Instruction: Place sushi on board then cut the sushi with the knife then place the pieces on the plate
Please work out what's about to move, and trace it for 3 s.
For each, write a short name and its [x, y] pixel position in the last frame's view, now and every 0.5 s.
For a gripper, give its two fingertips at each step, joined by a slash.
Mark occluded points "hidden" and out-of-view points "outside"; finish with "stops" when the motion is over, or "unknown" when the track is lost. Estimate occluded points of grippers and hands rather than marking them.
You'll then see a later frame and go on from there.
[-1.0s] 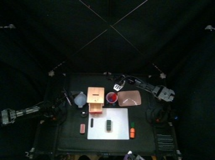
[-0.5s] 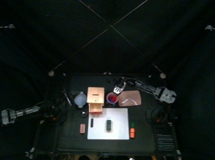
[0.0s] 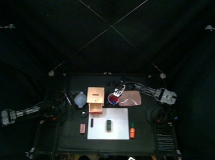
red plastic knife: [115, 99] [114, 98] [116, 96] [119, 99] [116, 106] [113, 112] [112, 114]
blue plastic utensil: [113, 102] [109, 99] [109, 94] stops
robot's left gripper: [80, 93]/[80, 93] [80, 93]/[80, 93] [80, 93]/[80, 93] [80, 92]/[80, 92] [84, 97]/[84, 98] [88, 108]/[88, 110] [96, 112]/[94, 120]
robot's right gripper: [117, 96]/[118, 96] [116, 93]/[117, 92] [120, 87]/[121, 86] [125, 96]/[125, 94] [124, 106]/[124, 105] [123, 113]/[123, 112] [121, 114]/[121, 113]

